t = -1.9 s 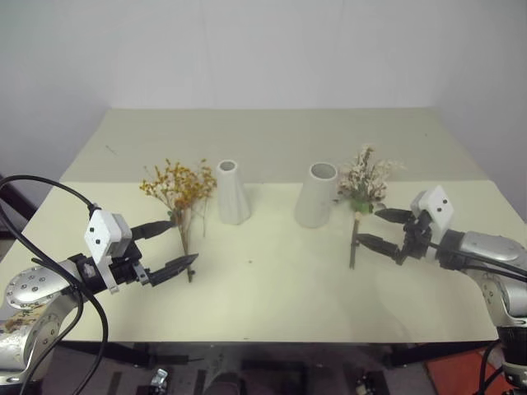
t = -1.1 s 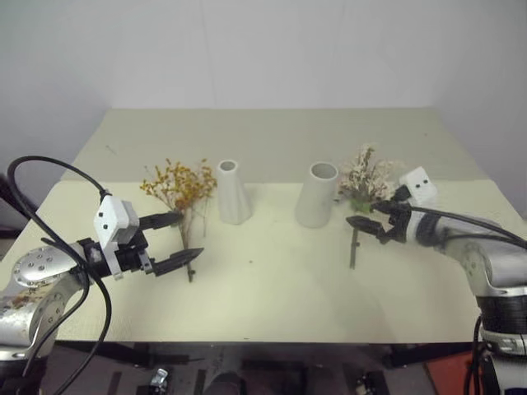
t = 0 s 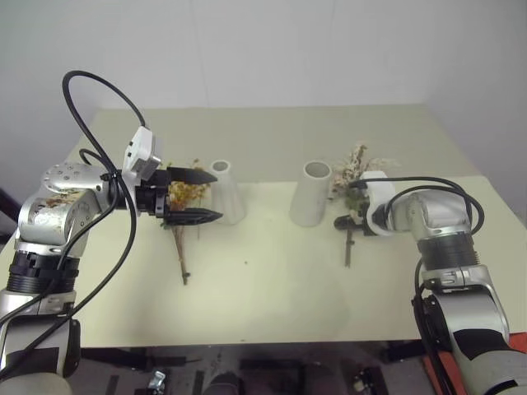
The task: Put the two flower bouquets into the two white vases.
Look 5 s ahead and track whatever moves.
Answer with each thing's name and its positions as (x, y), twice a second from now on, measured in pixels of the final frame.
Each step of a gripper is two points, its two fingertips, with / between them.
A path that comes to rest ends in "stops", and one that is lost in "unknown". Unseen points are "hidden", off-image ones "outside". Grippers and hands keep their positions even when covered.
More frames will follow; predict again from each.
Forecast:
pink and white flower bouquet: (357, 193) (347, 194) (376, 137) (384, 61) (357, 41) (336, 58) (321, 88) (308, 106) (300, 109) (310, 109) (314, 109)
left gripper: (218, 179)/(223, 215) (217, 179)/(221, 215) (217, 172)/(222, 209) (221, 161)/(228, 195) (221, 158)/(230, 191) (220, 159)/(229, 192) (219, 161)/(228, 193) (216, 161)/(225, 194) (169, 178)/(189, 208) (133, 229)/(165, 241) (155, 238)/(179, 241)
right gripper: (358, 216)/(334, 224) (350, 214)/(344, 216) (366, 174)/(362, 177) (359, 102)/(354, 104) (329, 87)/(324, 89) (312, 113)/(307, 115) (313, 139)/(296, 141) (328, 154)/(300, 164) (324, 185)/(305, 211) (302, 204)/(294, 237) (292, 205)/(287, 238)

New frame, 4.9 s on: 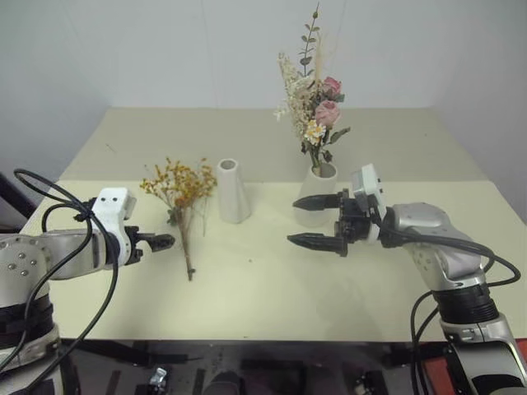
yellow flower bouquet: (180, 205) (180, 205) (181, 204) (179, 199) (178, 131) (177, 64) (192, 28) (214, 36) (213, 40) (219, 58) (219, 77)
left gripper: (150, 237)/(175, 240) (175, 240)/(198, 246) (175, 241)/(188, 245) (171, 238)/(176, 240) (180, 175)/(185, 178) (190, 113)/(195, 115) (206, 82)/(211, 83) (224, 91)/(228, 93) (222, 96)/(227, 98) (223, 116)/(228, 118) (220, 137)/(225, 140)
right gripper: (292, 205)/(287, 238) (291, 206)/(287, 239) (292, 206)/(286, 239) (291, 205)/(285, 238) (291, 193)/(279, 223) (291, 181)/(274, 209) (293, 172)/(271, 198) (297, 169)/(275, 195) (300, 168)/(279, 195) stops

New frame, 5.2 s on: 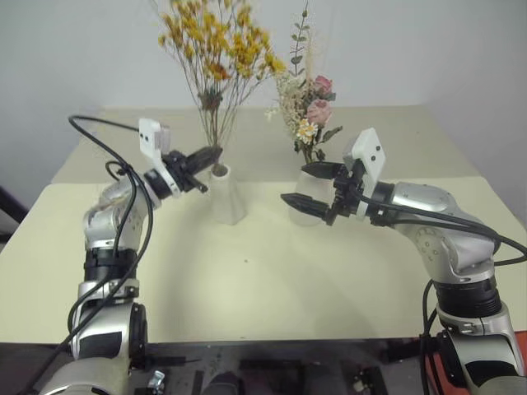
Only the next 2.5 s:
yellow flower bouquet: (217, 84) (213, 92) (212, 97) (219, 125) stops
left gripper: (218, 146)/(222, 149) (216, 152)/(221, 155) (213, 153)/(224, 157) (209, 146)/(228, 160) (175, 174)/(196, 197) (142, 202)/(165, 235)
right gripper: (301, 169)/(280, 196) (301, 169)/(281, 196) (301, 169)/(281, 196) (301, 170)/(280, 197) (318, 180)/(298, 206) (335, 191)/(316, 216)

